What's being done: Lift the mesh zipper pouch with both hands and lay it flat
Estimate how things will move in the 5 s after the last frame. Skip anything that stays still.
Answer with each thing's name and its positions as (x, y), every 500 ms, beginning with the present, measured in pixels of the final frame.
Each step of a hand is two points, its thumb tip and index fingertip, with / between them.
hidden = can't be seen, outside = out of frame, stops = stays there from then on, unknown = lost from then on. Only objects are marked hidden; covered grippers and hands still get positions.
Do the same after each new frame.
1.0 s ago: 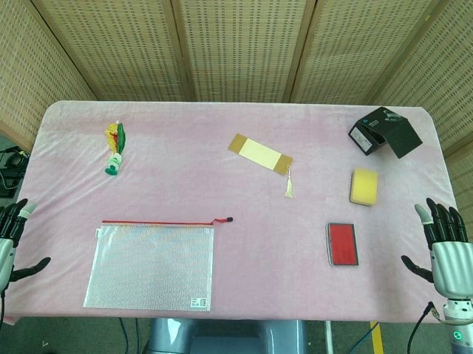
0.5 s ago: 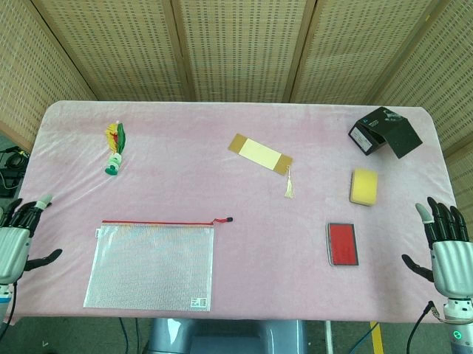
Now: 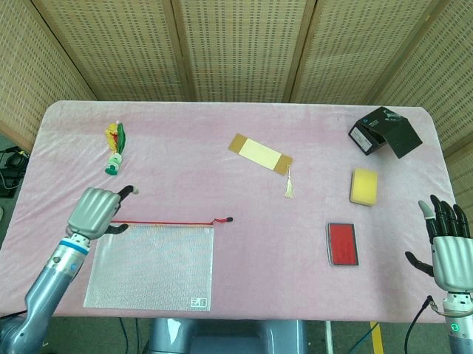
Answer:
mesh zipper pouch: (152, 265) (152, 265) (152, 265) (152, 265) (152, 265) (152, 265) (161, 259) (178, 249) (200, 239) (211, 235) (211, 235)
left robot hand: (127, 226)/(137, 192) (192, 222)/(199, 205) (219, 225)/(226, 215) (221, 224)/(226, 218) (221, 225)/(225, 219) (222, 222)/(225, 218) (223, 211)/(226, 208) (230, 201)/(232, 198) (252, 195)/(253, 192) (261, 193)/(262, 190) (261, 194)/(262, 190)
right robot hand: (406, 253)/(420, 201) (410, 249)/(424, 198) (417, 247)/(434, 195) (419, 246)/(436, 195) (419, 246)/(436, 195) (420, 246)/(437, 195) (408, 246)/(423, 194) (372, 234)/(378, 187) (314, 220)/(313, 187) (282, 223)/(280, 196) (258, 221)/(261, 198)

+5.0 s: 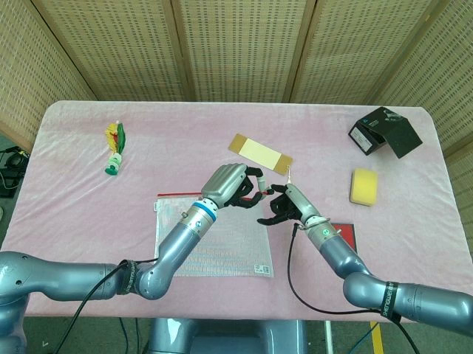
mesh zipper pouch: (211, 235) (211, 235) (211, 235) (211, 234) (213, 232) (220, 232) (226, 229) (239, 218) (248, 201) (254, 196) (255, 196)
left robot hand: (261, 194)/(262, 190) (259, 192)/(261, 189) (259, 192)/(260, 189) (257, 192)/(259, 188) (248, 191)/(250, 187) (236, 188)/(237, 184) (230, 186)/(231, 182) (210, 176)/(211, 173) (184, 173)/(184, 170) (169, 171)/(169, 167) (165, 171)/(165, 168)
right robot hand: (258, 221)/(261, 198) (253, 215)/(258, 201) (251, 209)/(255, 203) (250, 208)/(252, 206) (252, 204)/(255, 201) (253, 200)/(258, 196) (256, 194)/(261, 191) (268, 181)/(273, 178) (287, 167)/(293, 163) (300, 163)/(305, 160) (301, 165)/(306, 162)

